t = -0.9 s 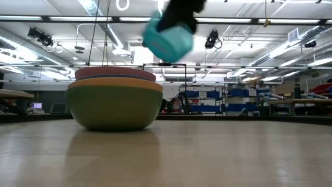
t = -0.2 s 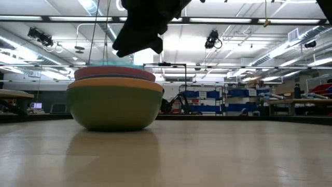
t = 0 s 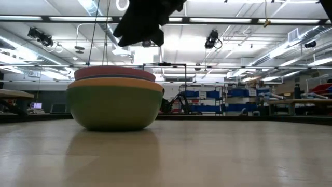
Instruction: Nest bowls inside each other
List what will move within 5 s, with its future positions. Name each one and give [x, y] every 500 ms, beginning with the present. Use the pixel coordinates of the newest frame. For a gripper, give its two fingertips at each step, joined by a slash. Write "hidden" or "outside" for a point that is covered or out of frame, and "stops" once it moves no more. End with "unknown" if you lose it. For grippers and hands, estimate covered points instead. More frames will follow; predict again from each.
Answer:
robot's left gripper: outside outside outside outside outside outside [102, 19]/[103, 8] [91, 13]/outside [80, 9]/outside [87, 38]/[86, 28] [89, 53]/[88, 47]
robot's right gripper: [116, 37]/[120, 45] outside/[122, 7] outside outside outside outside outside outside outside/[250, 1] [257, 18]/[253, 25] [256, 45]/[252, 51]

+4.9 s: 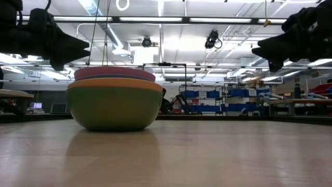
robot's left gripper: [89, 53]/[88, 46] [89, 43]/[89, 36] [89, 46]/[89, 39] [89, 53]/[88, 46] stops
robot's right gripper: [257, 45]/[252, 51] [257, 51]/[252, 56] stops

